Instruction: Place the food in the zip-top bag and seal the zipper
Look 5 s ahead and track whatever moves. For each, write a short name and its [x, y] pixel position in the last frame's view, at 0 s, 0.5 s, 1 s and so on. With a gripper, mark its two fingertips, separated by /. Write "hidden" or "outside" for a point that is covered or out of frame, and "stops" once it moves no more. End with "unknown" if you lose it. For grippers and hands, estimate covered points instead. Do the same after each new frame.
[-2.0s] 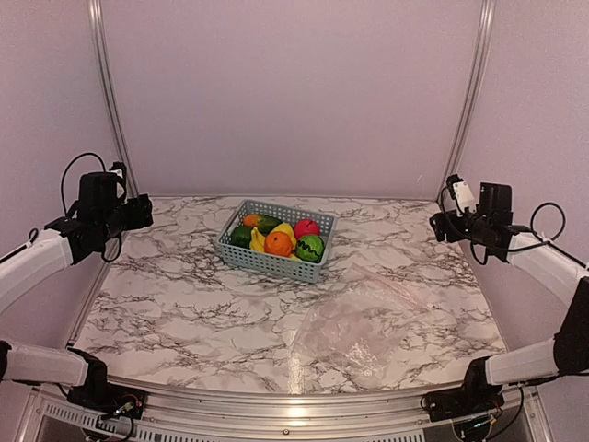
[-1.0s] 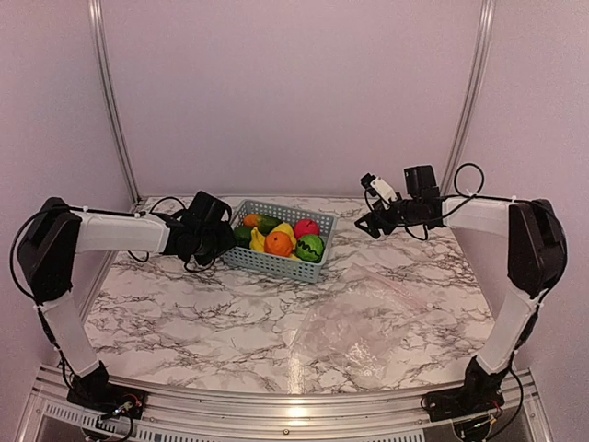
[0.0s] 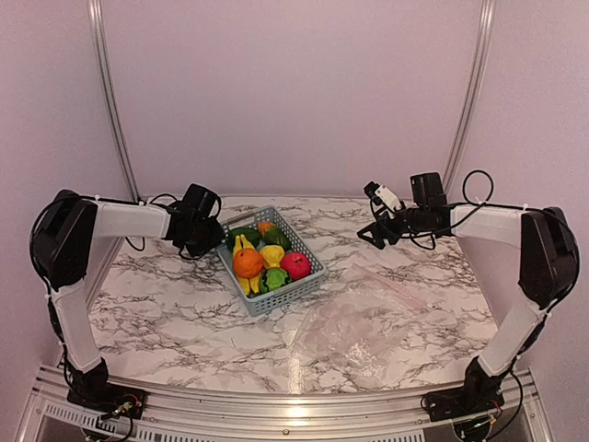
grey perforated basket: [269, 262] [239, 274] [235, 278] stops
clear zip-top bag: [357, 321] [357, 321] [357, 321] [360, 312] [373, 272] [378, 197] [368, 239] [366, 246] [366, 246] [367, 241] [343, 205]
orange: [248, 263] [216, 273] [213, 277] stops
small green watermelon: [274, 282] [238, 296] [230, 303] stops
red apple: [295, 266] [264, 285] [260, 295] stops
yellow pear: [271, 257] [243, 272] [241, 279] stops
yellow bananas: [246, 267] [216, 275] stops
dark green avocado: [243, 239] [228, 246] [231, 250] stops
green and orange mango: [274, 236] [257, 251] [259, 259] stops
robot's left gripper: [214, 244]/[216, 242] [201, 243]/[202, 243] [192, 244]/[207, 241] [180, 209]/[197, 204] [199, 213]/[216, 209] [227, 219]/[242, 215] [238, 224]/[253, 221] [234, 231]/[250, 227] [234, 231]/[250, 227] [236, 232]/[251, 227] [279, 228]/[298, 221]
robot's right gripper: [359, 234]/[375, 216] [387, 249]/[399, 235] [398, 277]/[405, 269] [394, 287]/[396, 284] [397, 252]/[397, 252] [388, 203]/[388, 203] [367, 265]/[371, 253] [374, 285]/[378, 273] [370, 289]/[373, 276] [372, 274]/[372, 274] [353, 213]/[353, 213]

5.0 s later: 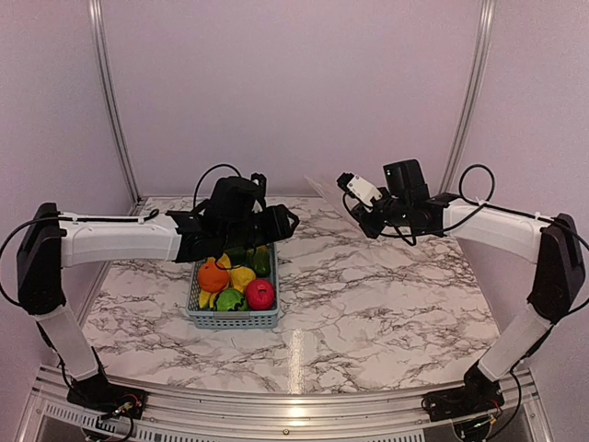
clear zip-top bag: [343, 204] [344, 208] [348, 209] [351, 210] [359, 201] [363, 188] [354, 202] [339, 217] stops
orange: [213, 277] [213, 277] [213, 277] [213, 277] [213, 277] [213, 277] [213, 277] [213, 277] [214, 277] [214, 277] [230, 265]
robot's left gripper: [279, 228]/[298, 221] [316, 228]/[332, 219] [326, 228]/[334, 223] [325, 231]/[329, 229] [299, 216]/[330, 210] [236, 211]/[274, 219] [186, 234]/[220, 240] [192, 267]/[222, 271] [198, 269]/[226, 273] [199, 269]/[228, 275] [205, 266]/[229, 272]
robot's right gripper: [353, 213]/[353, 213] [344, 226]/[345, 226] [349, 218]/[349, 218] [373, 191]/[373, 191] [379, 189]/[379, 189] [392, 175]/[393, 175] [375, 200]/[375, 199] [357, 221]/[357, 221] [355, 224]/[356, 224] stops

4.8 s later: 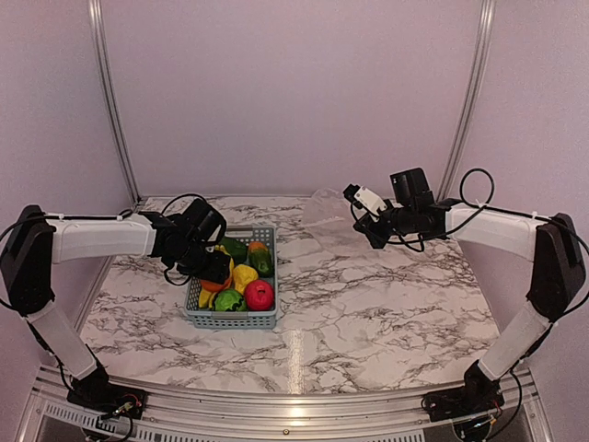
clear zip-top bag: [338, 221] [336, 219] [334, 217] [332, 214] [336, 215] [356, 211] [367, 193] [395, 161] [385, 197] [375, 215] [370, 217]
orange: [215, 276] [252, 247] [290, 217] [318, 198] [316, 195] [329, 214] [353, 218] [391, 182] [392, 220] [384, 239] [376, 239]
robot's left gripper: [205, 271]/[228, 276] [217, 224]/[242, 227] [281, 195]/[303, 193] [306, 199]/[326, 192] [303, 197]/[325, 187] [308, 205]/[336, 193] [307, 178]/[342, 173] [248, 197]/[287, 200] [216, 243]/[251, 252] [210, 273]/[244, 287] [209, 288]/[241, 302]
robot's right gripper: [355, 227]/[355, 227] [355, 219]/[355, 219] [342, 200]/[342, 200] [336, 204]/[337, 204] [337, 202]/[337, 202] [343, 195]/[343, 195] [368, 181]/[368, 181] [413, 144]/[413, 144] [385, 192]/[386, 192] [381, 197]/[381, 197] [381, 198]/[381, 198]

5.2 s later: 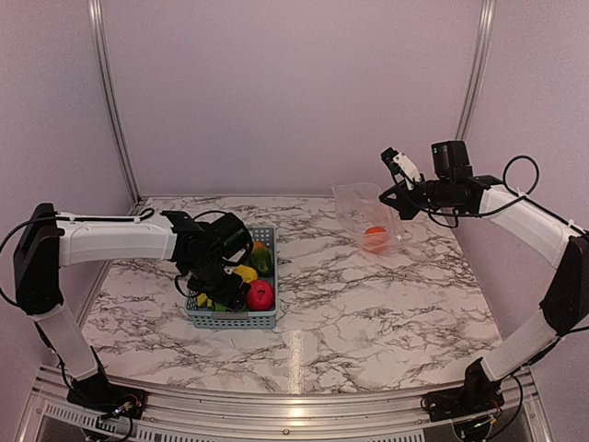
orange: [375, 239] [375, 239] [375, 239] [374, 239] [374, 239] [372, 242] [373, 249] [374, 255] [367, 247] [365, 253] [365, 254]
small green watermelon: [229, 303] [229, 302] [241, 268] [305, 199] [341, 185] [353, 186] [354, 205] [361, 239] [354, 225] [355, 232] [354, 234]
robot's left gripper: [212, 293]/[242, 306] [217, 297]/[242, 308] [228, 258]/[254, 268] [290, 188]/[316, 191] [331, 180]/[356, 180] [338, 185]/[365, 183] [335, 190]/[367, 187] [334, 178]/[370, 179] [244, 179]/[283, 180] [235, 242]/[269, 250] [235, 273]/[268, 277]
robot's right gripper: [380, 199]/[381, 198] [380, 199]/[380, 199] [380, 199]/[380, 199] [379, 199]/[379, 199] [379, 199]/[379, 199] [379, 197]/[379, 197] [379, 193]/[379, 193] [374, 190]/[374, 190] [376, 174]/[376, 174] [384, 177]/[384, 176] [383, 182]/[383, 182]

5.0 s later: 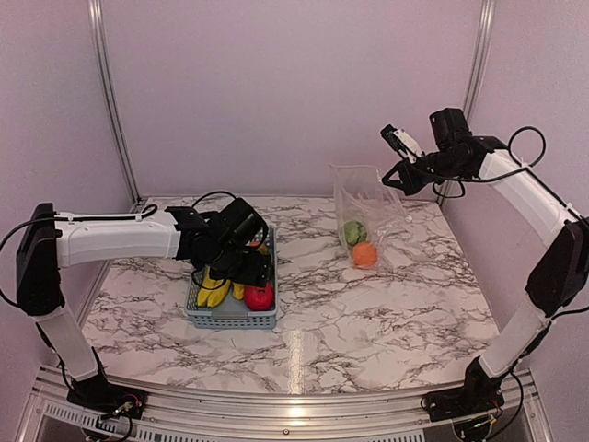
clear zip-top bag: [369, 214] [369, 214] [369, 214] [369, 214] [370, 213] [371, 212] [365, 215] [357, 222] [357, 222] [355, 219] [358, 214]
orange: [364, 254] [364, 254] [364, 254] [365, 254] [366, 254] [376, 251] [374, 253] [364, 257] stops
red apple: [259, 295] [259, 296] [258, 296] [256, 294] [253, 276] [267, 225] [305, 166] [344, 173] [345, 183] [347, 237] [349, 242]
robot's left gripper: [235, 275]/[268, 278] [238, 286]/[269, 286] [242, 291]/[273, 290] [244, 295]/[271, 294] [237, 271]/[264, 272] [251, 221]/[277, 220] [295, 164]/[319, 159] [333, 173]/[356, 168] [334, 184]/[358, 180] [331, 167]/[365, 161] [287, 164]/[325, 165]
robot's right gripper: [383, 182]/[384, 182] [384, 183]/[384, 183] [384, 183]/[384, 183] [384, 183]/[384, 183] [387, 178]/[387, 178] [394, 170]/[395, 170] [373, 182]/[373, 181] [369, 182]/[369, 182] [368, 182]/[368, 182] [368, 182]/[368, 181] [372, 178]/[372, 178]

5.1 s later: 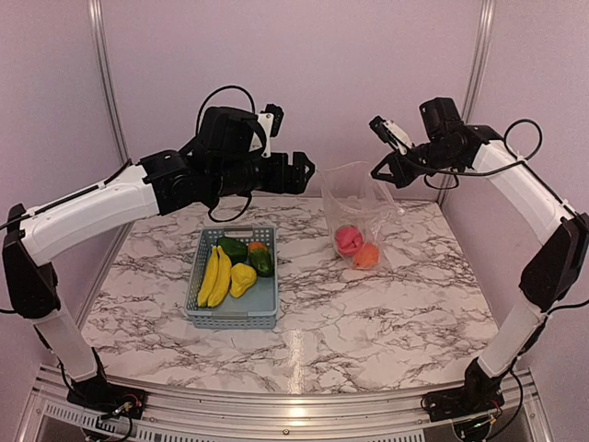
clear zip-top bag: [359, 213] [394, 186] [378, 217] [376, 220] [376, 220] [376, 220] [376, 220] [374, 222] [370, 225] [367, 231] [364, 236]
orange: [365, 255] [399, 222] [395, 246] [397, 246] [397, 246] [397, 246] [397, 246] [395, 249] [387, 257] [384, 267] [381, 275]
small green watermelon: [348, 237] [376, 208] [372, 225] [374, 226] [374, 226] [374, 226] [374, 226] [372, 227] [366, 233] [368, 240] [369, 247]
red apple: [349, 241] [385, 214] [374, 240] [373, 242] [373, 242] [373, 242] [373, 242] [371, 244] [363, 248] [360, 255] [358, 261]
yellow pear: [242, 279] [242, 279] [242, 279] [242, 279] [242, 279] [242, 276] [260, 226] [314, 185] [344, 176] [348, 208] [352, 236]
robot's left gripper: [275, 168]/[313, 170] [208, 235]/[243, 238] [222, 260]/[253, 267] [226, 265]/[256, 271] [230, 272]/[259, 279] [233, 266]/[256, 271] [246, 209]/[270, 209] [302, 168]/[323, 169] [337, 167]/[357, 170] [344, 187]/[367, 194] [334, 183]/[370, 191]
robot's right gripper: [374, 175]/[375, 175] [404, 147]/[404, 147] [382, 183]/[382, 183] [381, 189]/[382, 189] [382, 190]/[382, 190] [382, 191]/[382, 191] [380, 192]/[380, 191] [378, 192]/[378, 192] [374, 184]/[374, 184] stops

